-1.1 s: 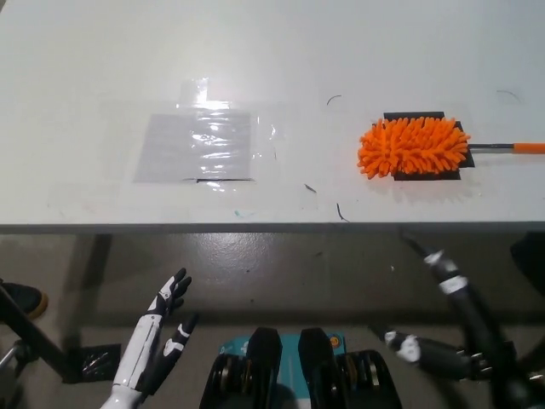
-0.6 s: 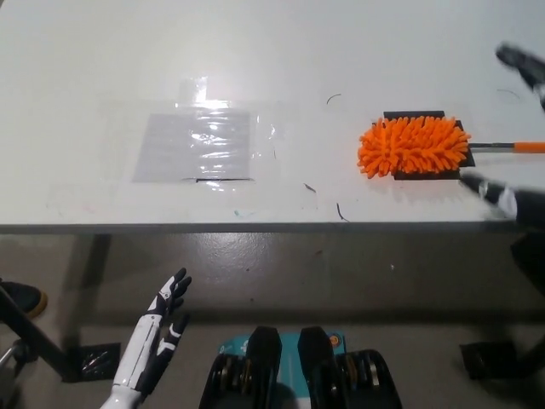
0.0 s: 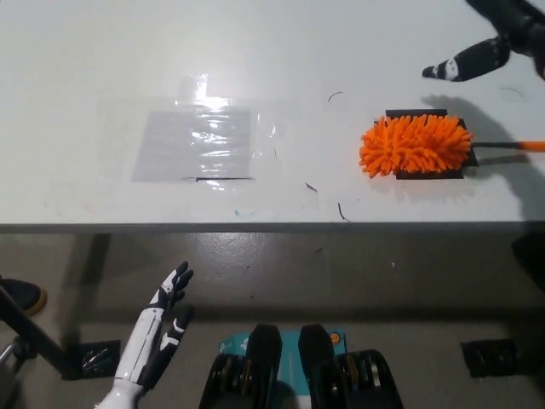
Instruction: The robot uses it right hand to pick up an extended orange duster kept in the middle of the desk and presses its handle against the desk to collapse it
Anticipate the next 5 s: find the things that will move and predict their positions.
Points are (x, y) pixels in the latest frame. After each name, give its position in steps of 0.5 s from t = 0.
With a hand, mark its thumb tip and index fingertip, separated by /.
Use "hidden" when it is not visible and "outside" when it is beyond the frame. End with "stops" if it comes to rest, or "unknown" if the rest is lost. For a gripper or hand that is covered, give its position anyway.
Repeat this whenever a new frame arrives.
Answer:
orange duster: (451, 148) (451, 148) (451, 150) (452, 164) (449, 135) (448, 69) (453, 4) (428, 9) (451, 30) (439, 79) (412, 97)
left robot hand: (192, 307)/(186, 262) (189, 308)/(185, 262) (189, 307)/(181, 260) (182, 305)/(178, 259) (178, 306)/(177, 260) (178, 307)/(176, 260) (177, 310)/(176, 264) (175, 319)/(175, 272) (175, 318)/(175, 271) (173, 319)/(174, 271) (164, 317)/(166, 271)
right robot hand: (422, 73)/(430, 0) (407, 154)/(395, 85) (399, 179)/(380, 121) (419, 169)/(402, 126) (416, 123)/(412, 88) (409, 62)/(415, 30) outside outside outside (416, 51)/(473, 21) (384, 79)/(434, 45)

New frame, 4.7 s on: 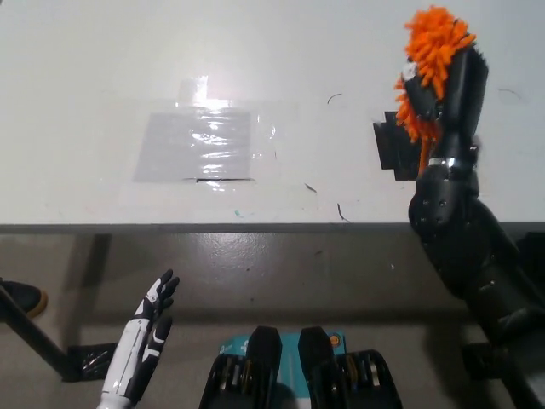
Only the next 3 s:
orange duster: (430, 99) (399, 95) (419, 60) (390, 86) (361, 130) stops
left robot hand: (169, 316)/(171, 269) (161, 317)/(163, 272) (158, 326)/(158, 281) (156, 330)/(157, 284) (157, 328)/(158, 282) (157, 328)/(158, 283) (159, 324)/(160, 279)
right robot hand: (407, 63)/(460, 34) (368, 90)/(417, 53) (386, 58)/(433, 13) (349, 101)/(354, 43) (344, 150)/(333, 81) (340, 129)/(336, 55) (361, 155)/(371, 63)

